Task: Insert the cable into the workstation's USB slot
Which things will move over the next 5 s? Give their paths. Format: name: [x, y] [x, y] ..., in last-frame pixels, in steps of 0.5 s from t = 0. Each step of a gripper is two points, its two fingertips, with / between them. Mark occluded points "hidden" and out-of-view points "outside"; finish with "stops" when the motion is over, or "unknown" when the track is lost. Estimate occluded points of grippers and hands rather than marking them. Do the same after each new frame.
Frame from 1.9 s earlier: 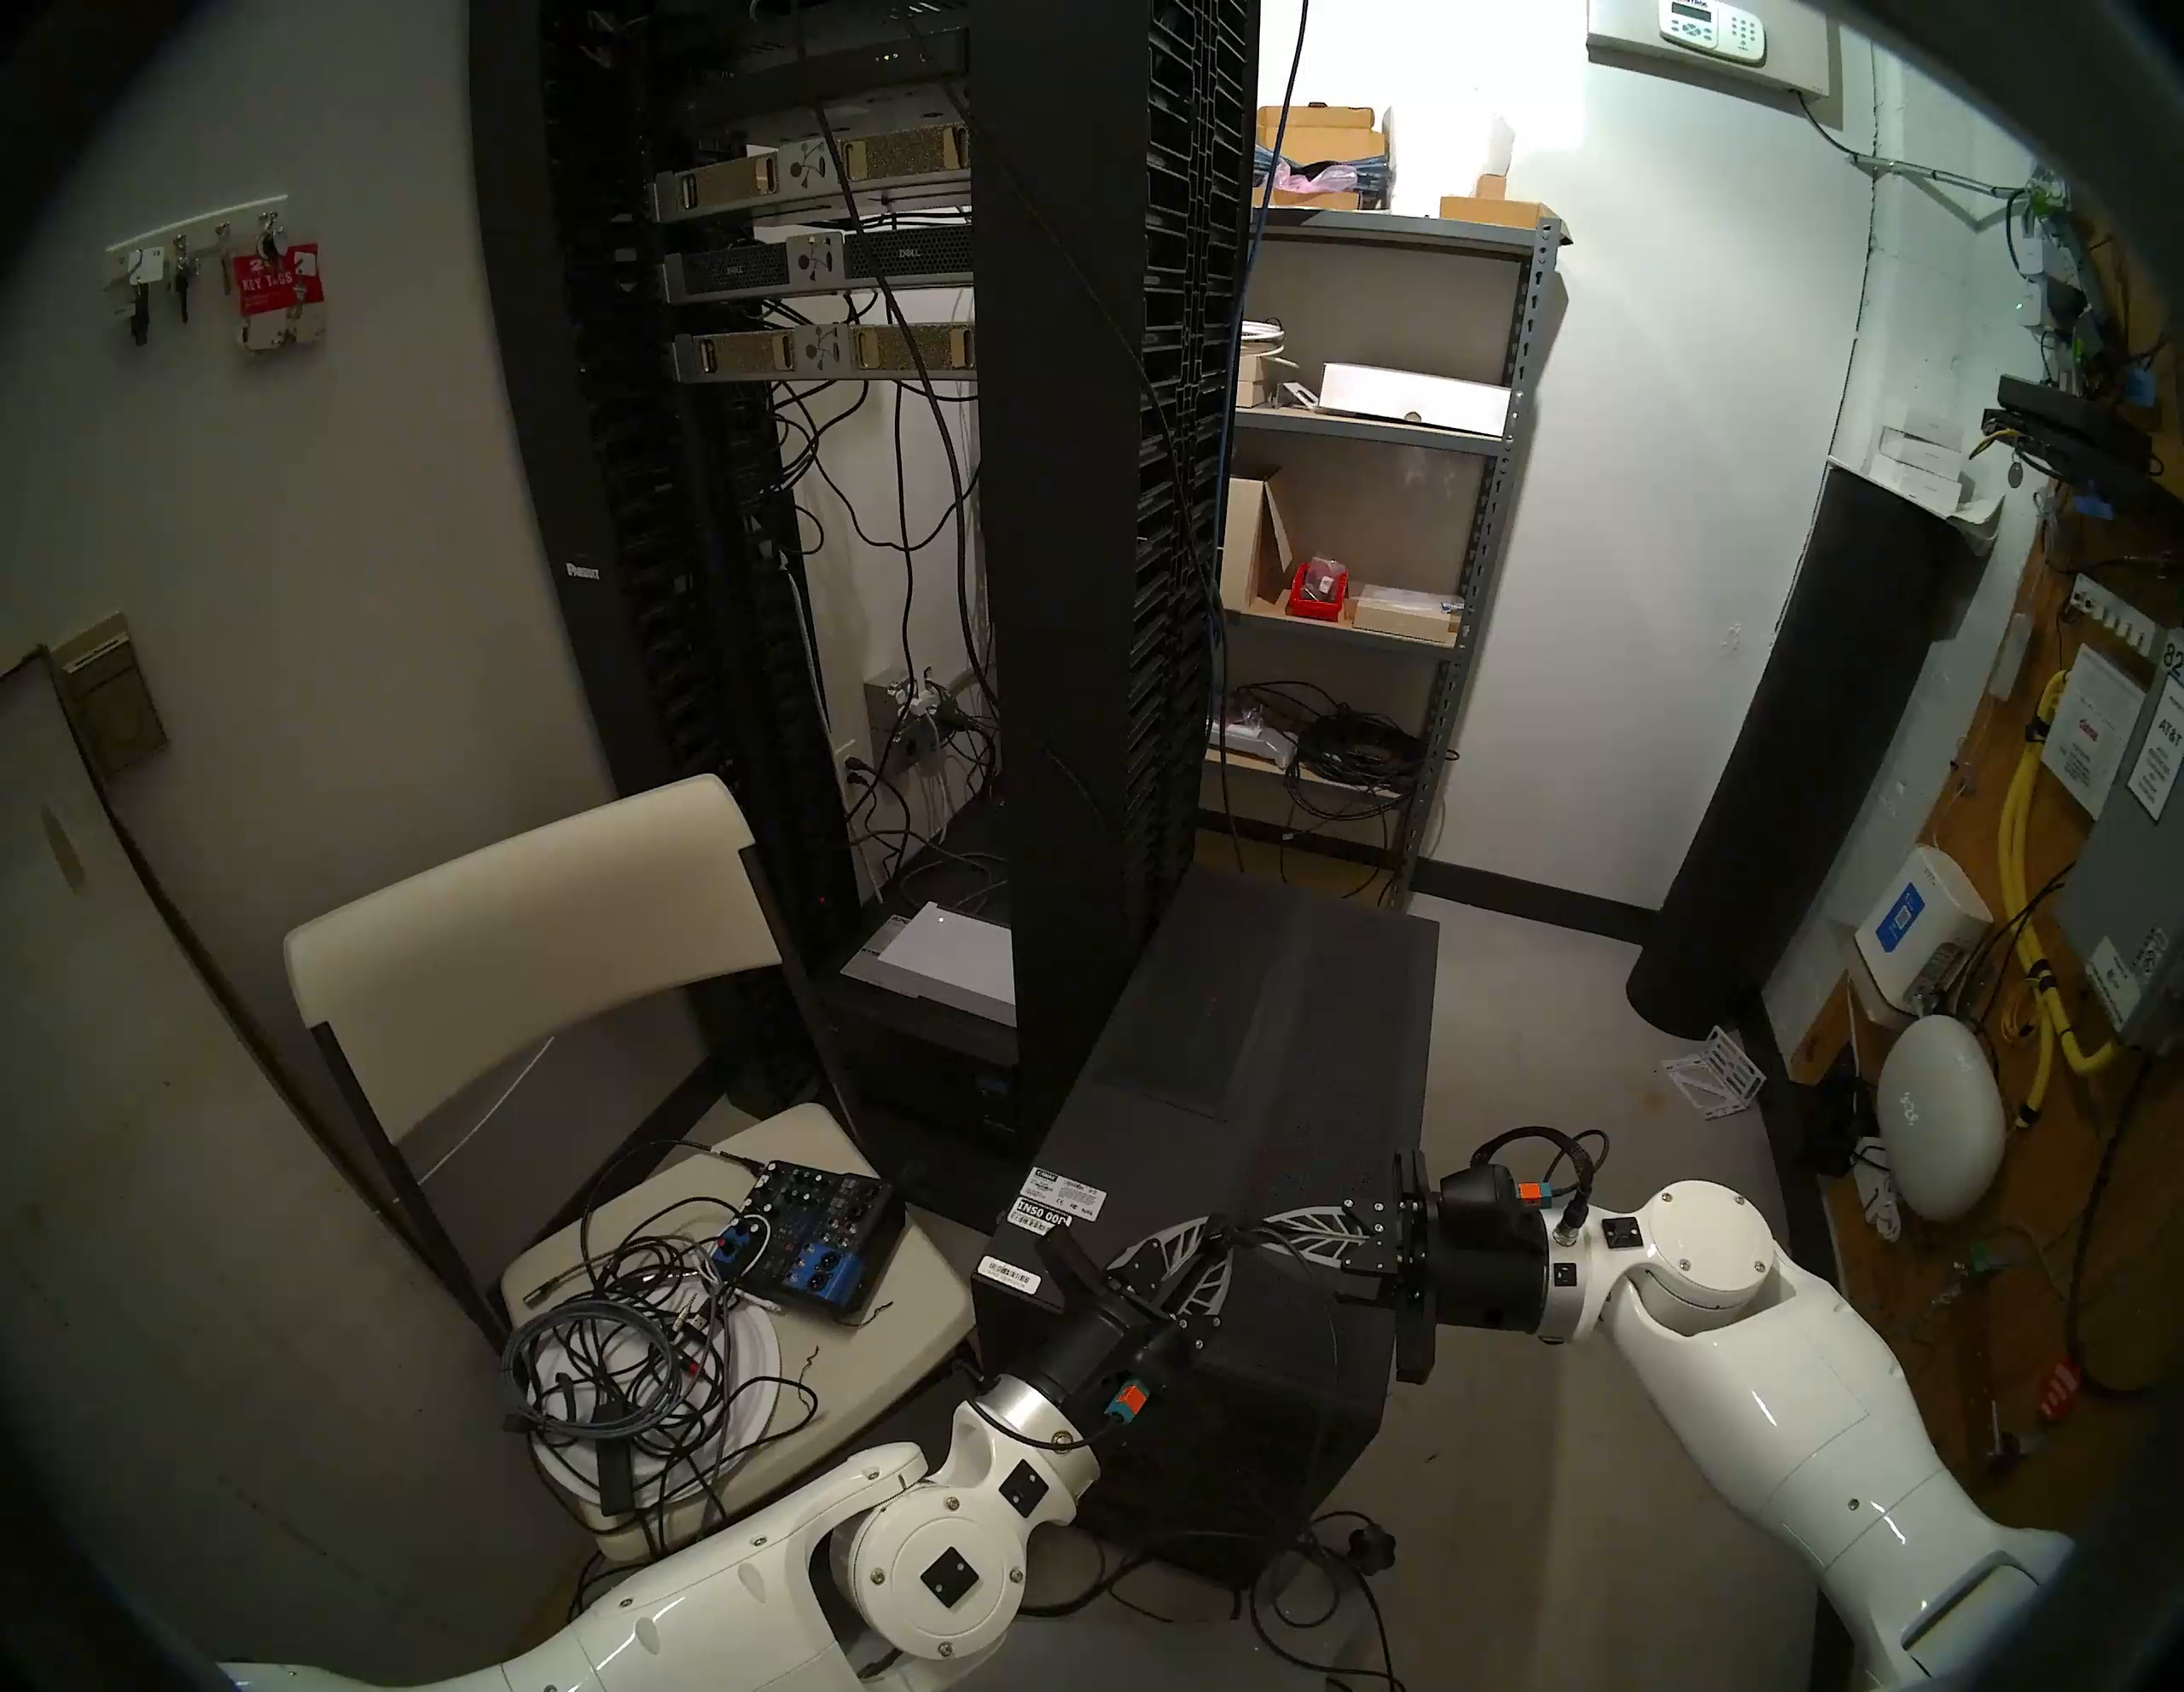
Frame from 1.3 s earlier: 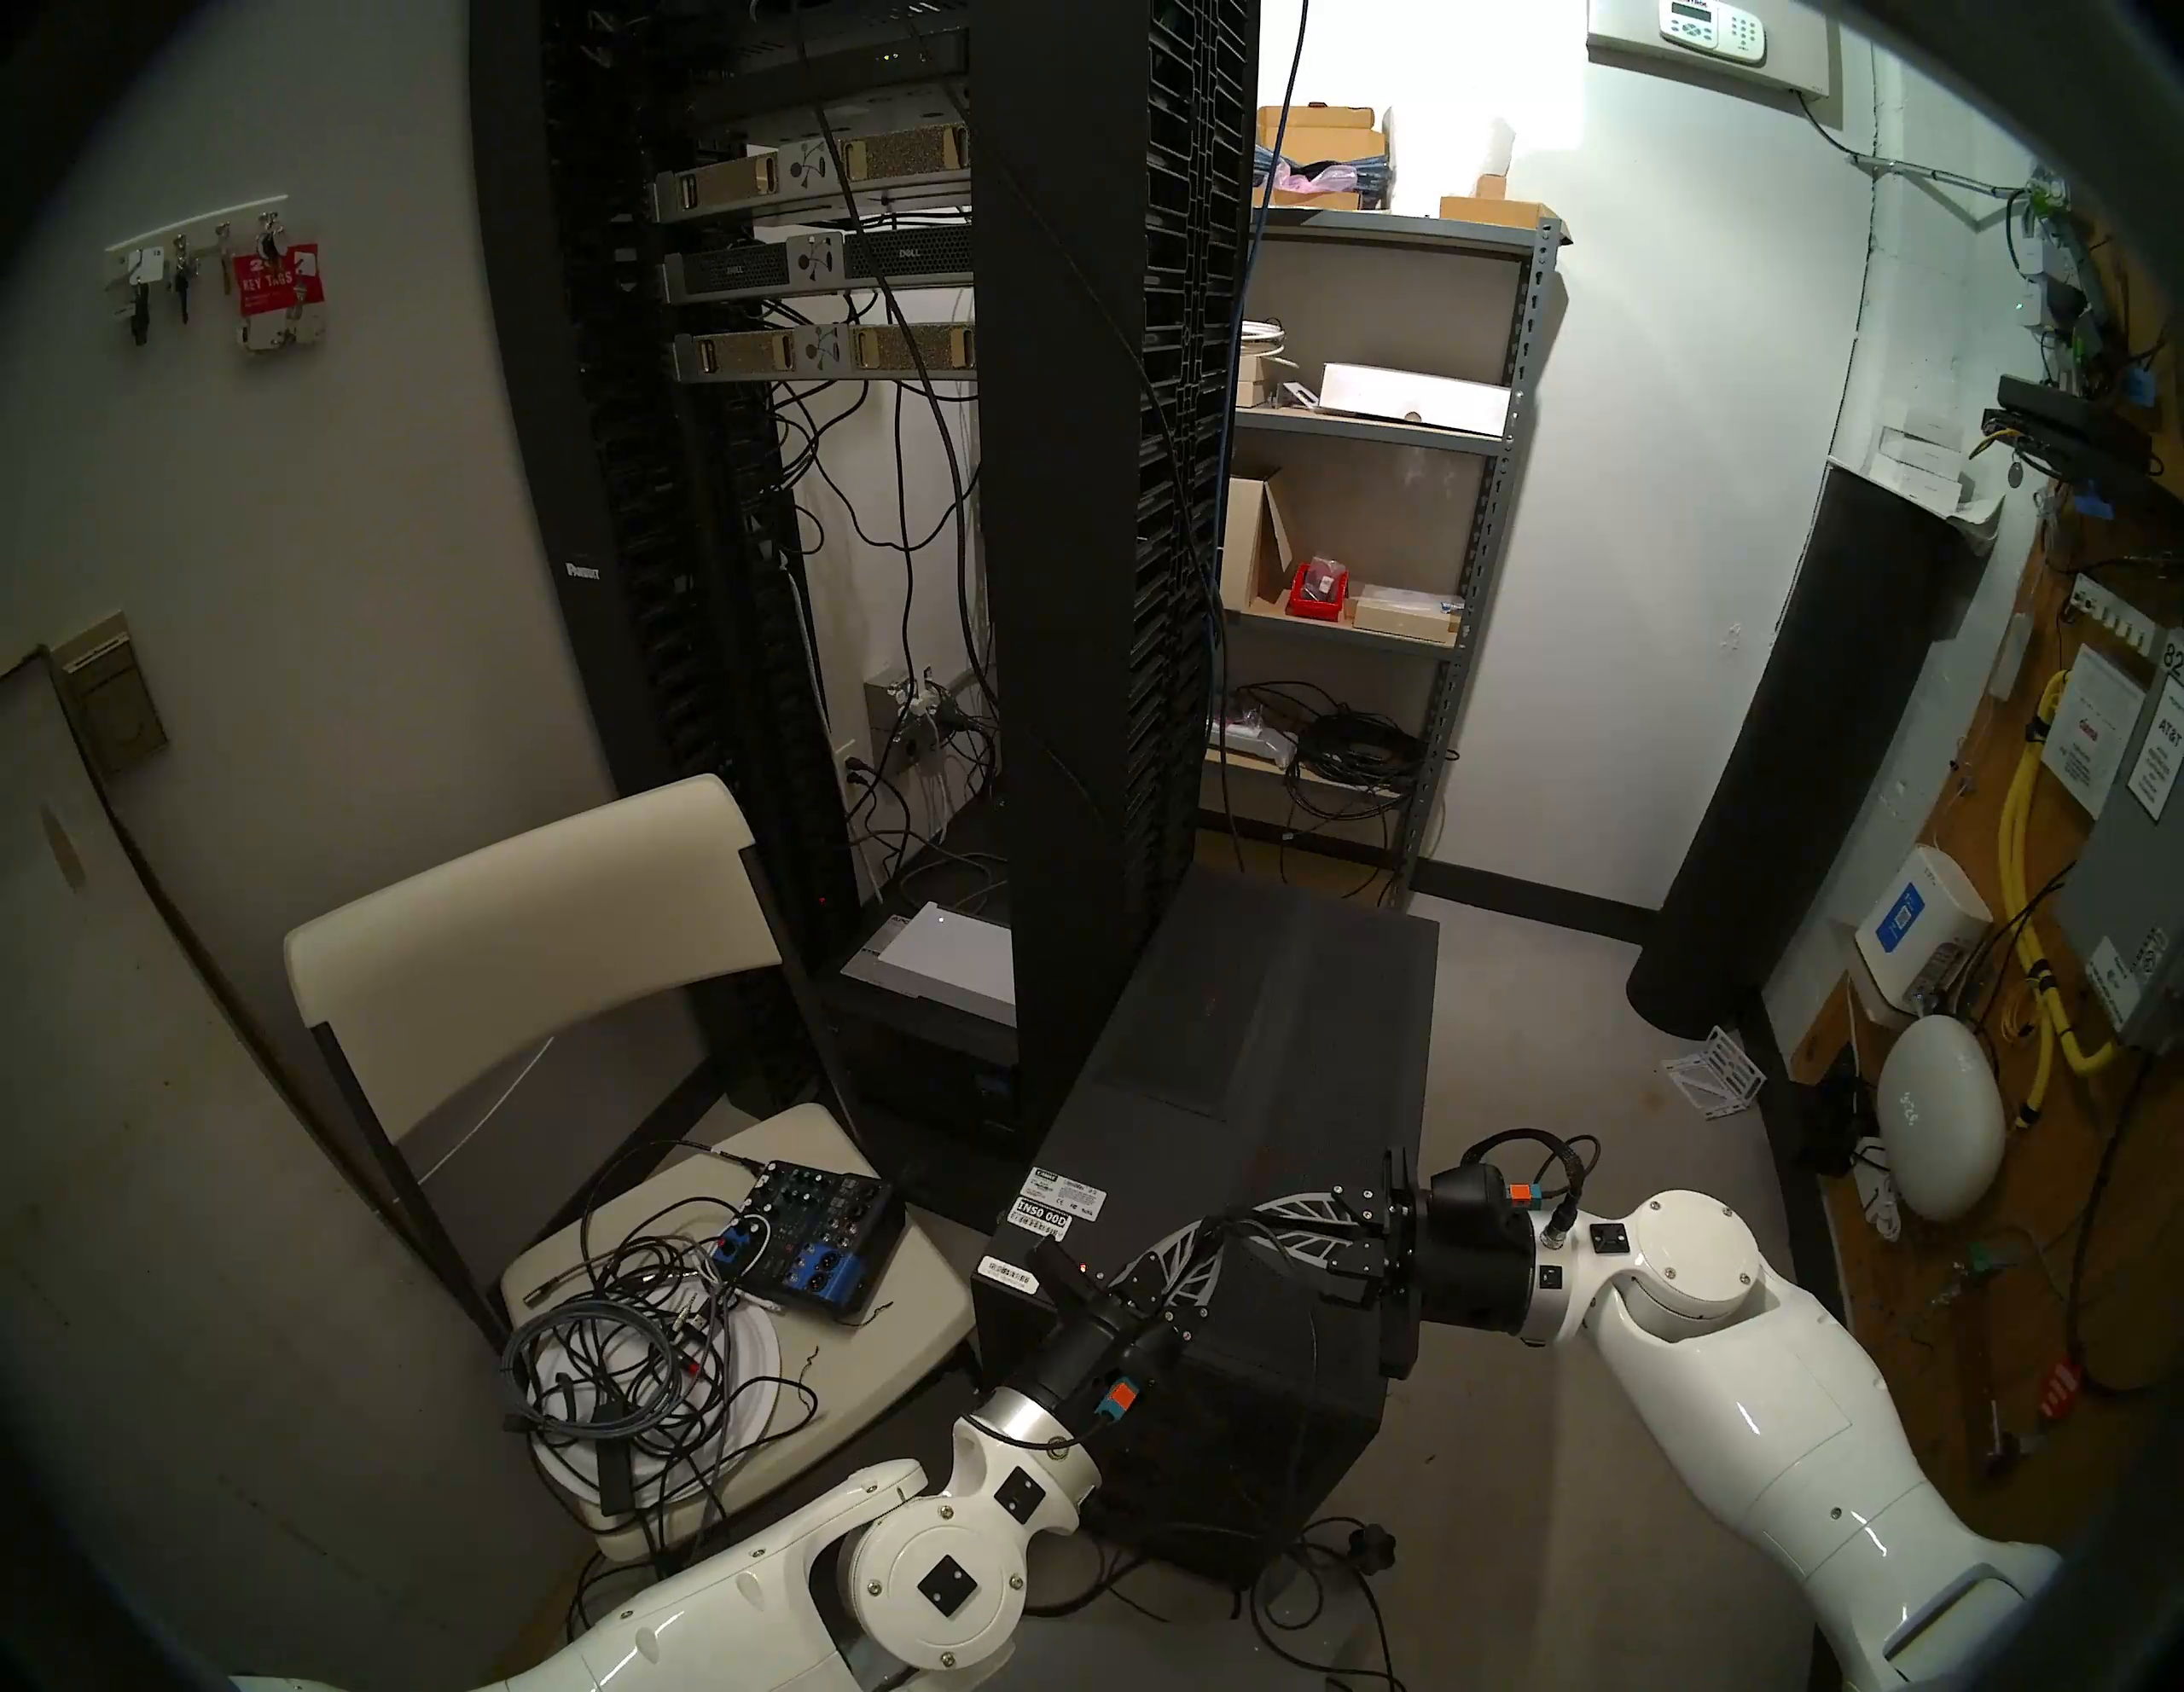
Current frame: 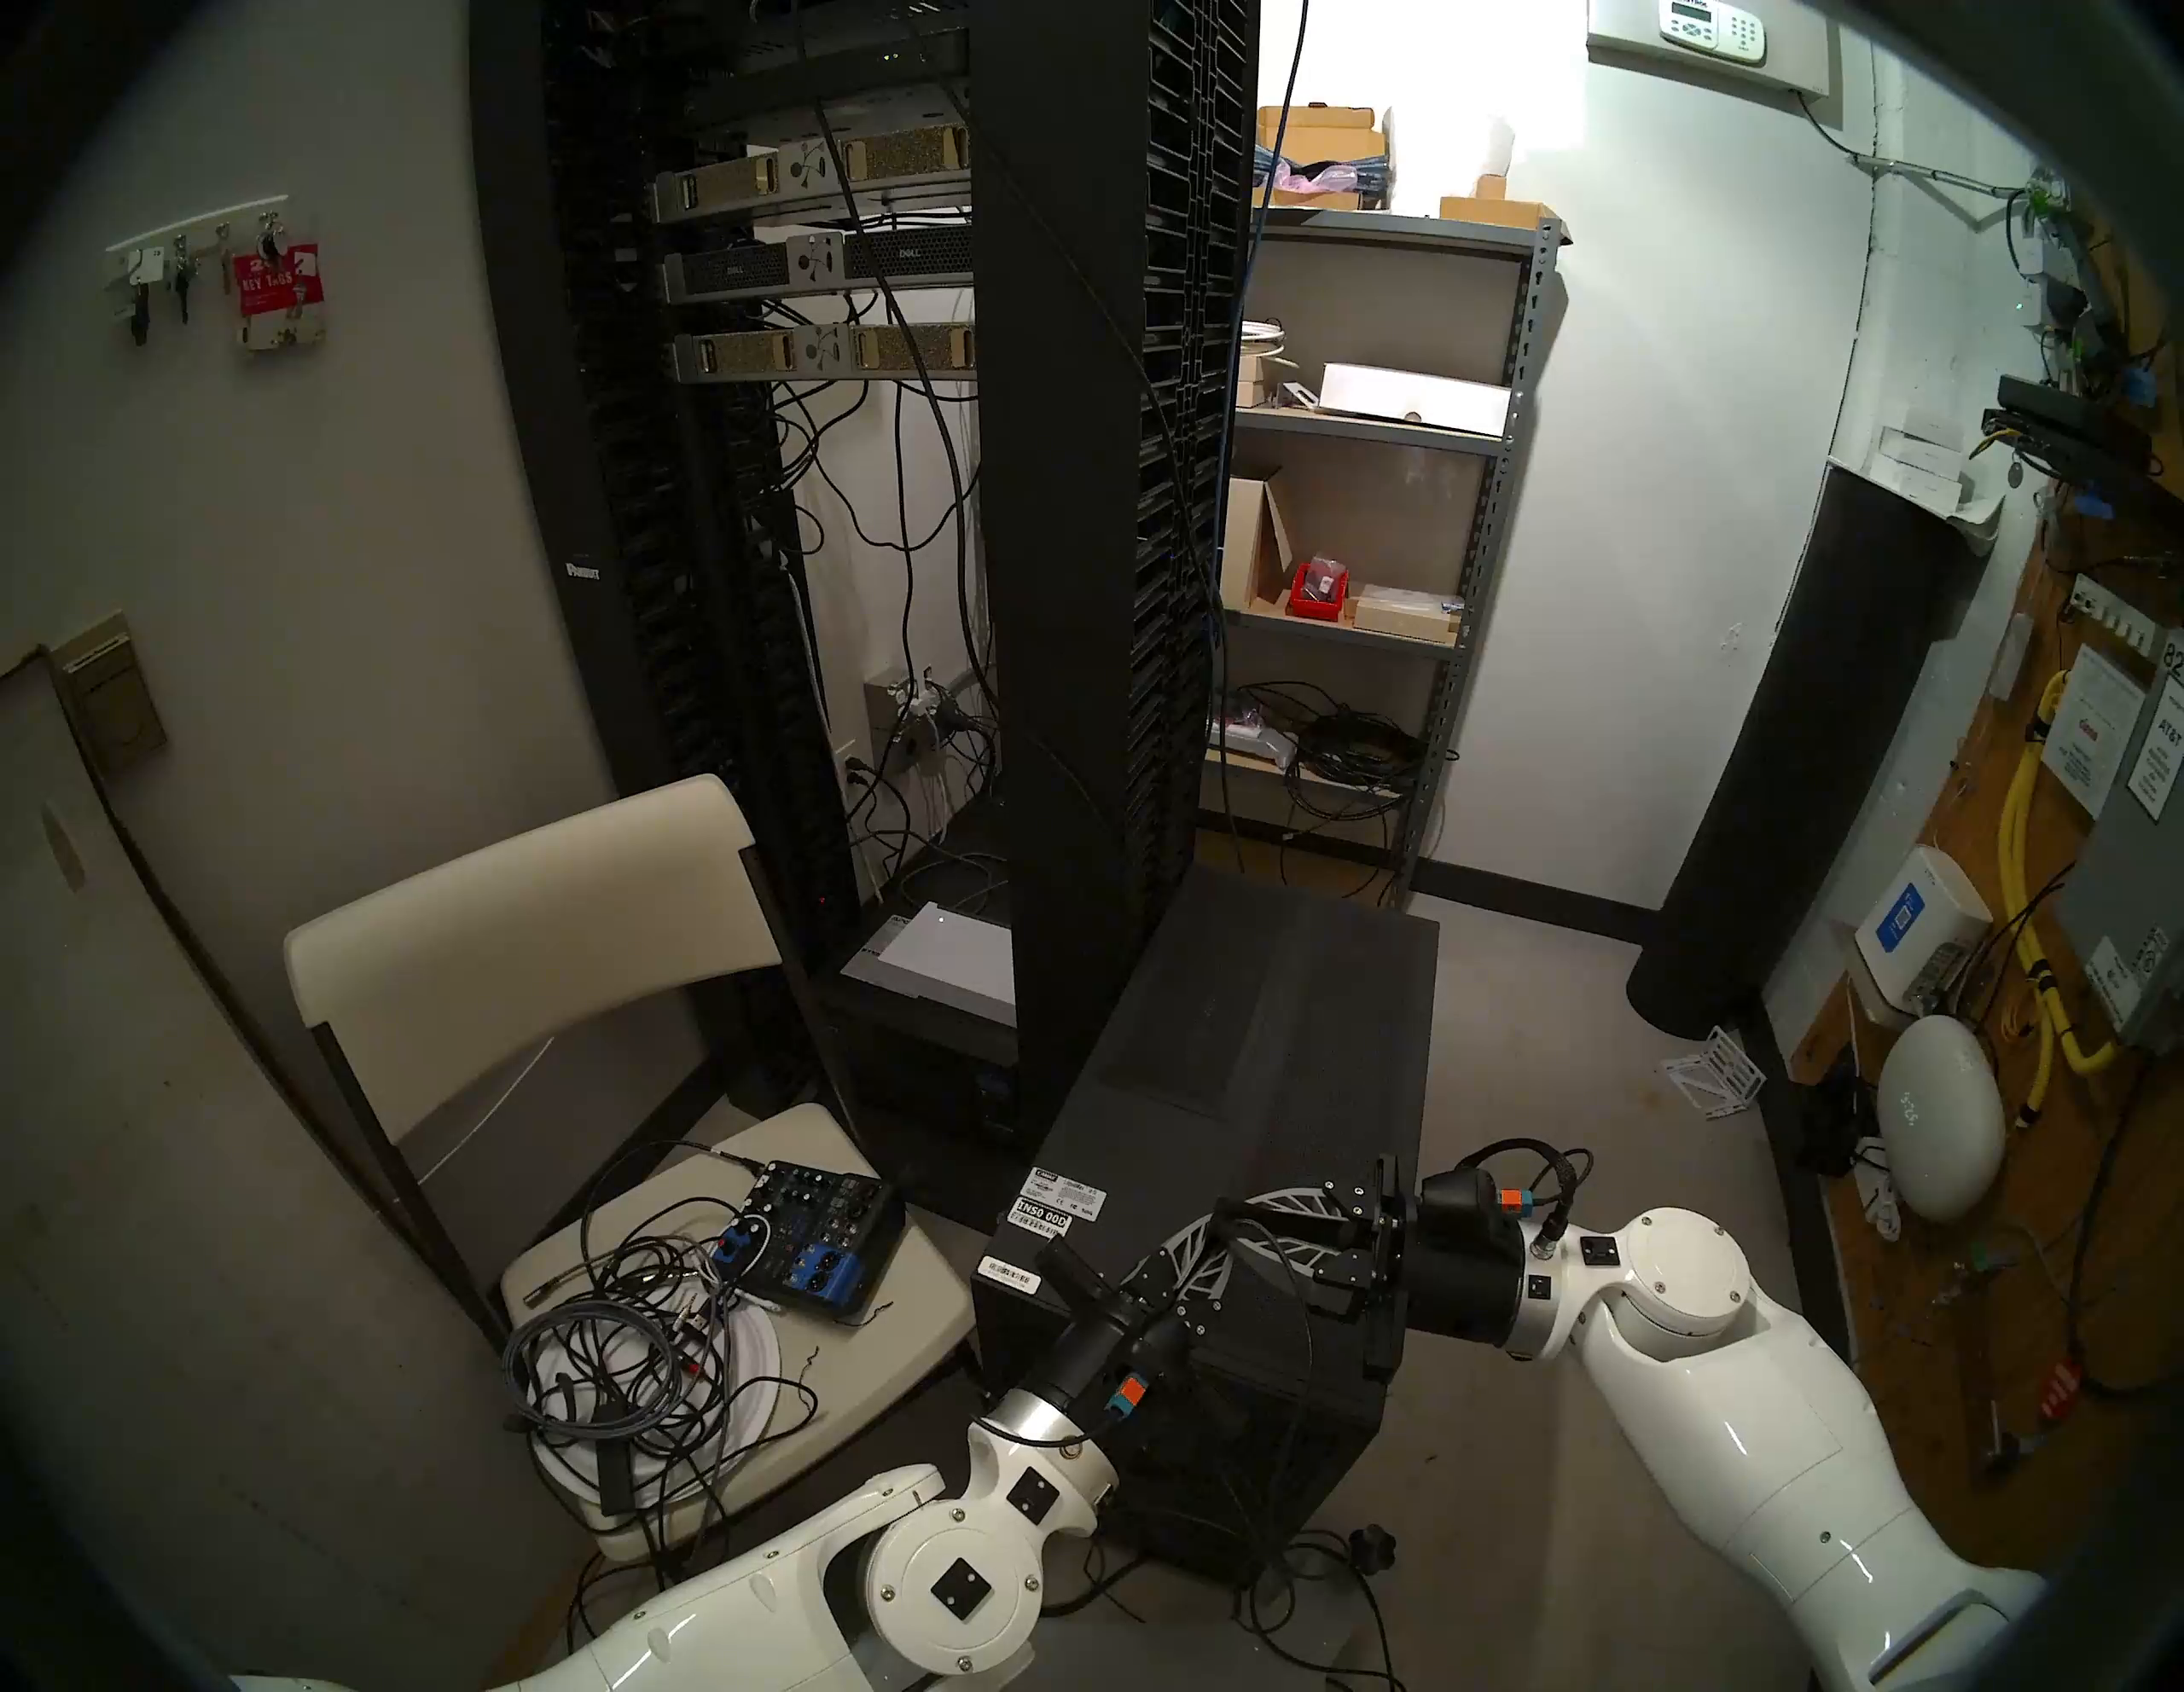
black USB cable: [1290, 1446] [1292, 1444] [1295, 1442] [1297, 1440] [1295, 1445] [1281, 1446] [1263, 1448] [1250, 1452] [1241, 1453] stops
robot's left gripper: [1225, 1210]/[1230, 1215] [1222, 1210]/[1228, 1215] [1240, 1219]/[1246, 1225] [1141, 1210]/[1227, 1297] [988, 1130]/[1087, 1199] [945, 1145]/[1049, 1207] [947, 1133]/[1053, 1194] [942, 1125]/[1049, 1185] stops
robot's right gripper: [1226, 1202]/[1219, 1235] [1223, 1214]/[1222, 1218] [1229, 1210]/[1228, 1213] [1238, 1191]/[1237, 1195] [1228, 1209]/[1227, 1212] [1208, 1228]/[1207, 1231] [1182, 1239]/[1181, 1243] [1178, 1257]/[1177, 1261] [1167, 1260]/[1167, 1264] stops

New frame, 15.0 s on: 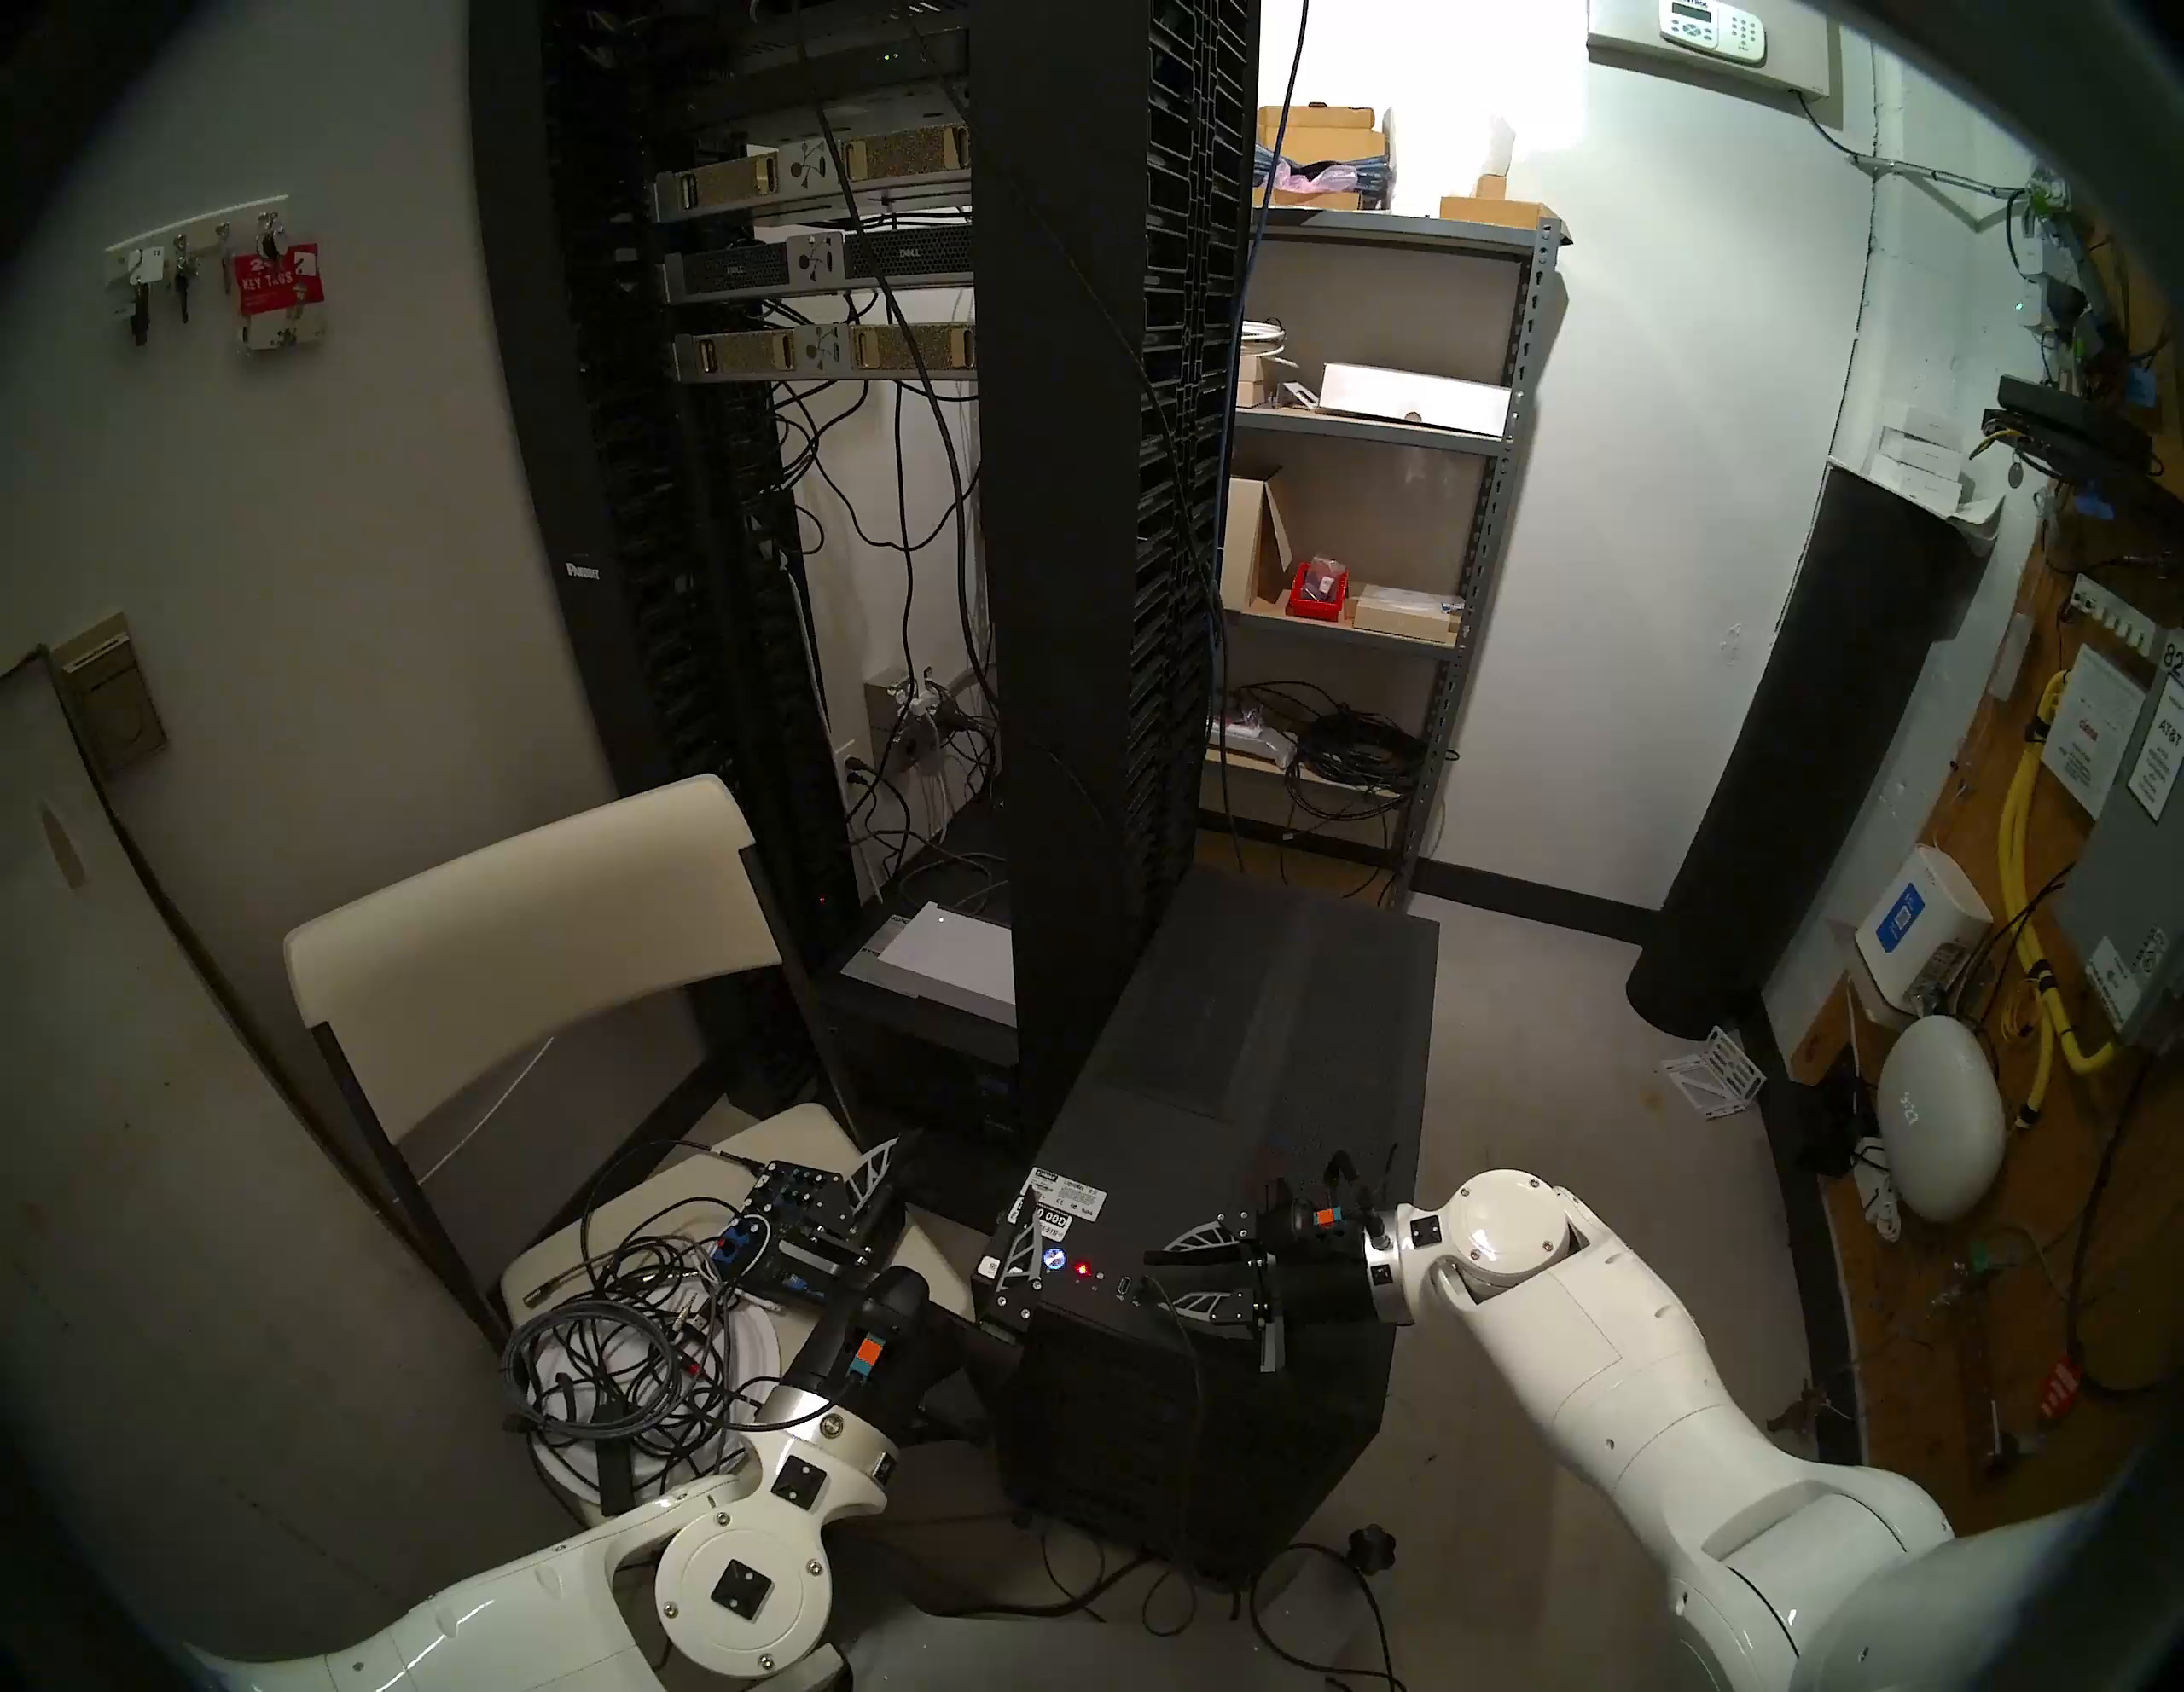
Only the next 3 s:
robot's right gripper: [1152, 1255]/[1148, 1295] [1198, 1255]/[1192, 1298] [1265, 1169]/[1250, 1208] [1331, 1089]/[1301, 1134] [1362, 1073]/[1322, 1115] [1370, 1077]/[1311, 1139] [1370, 1074]/[1311, 1136]

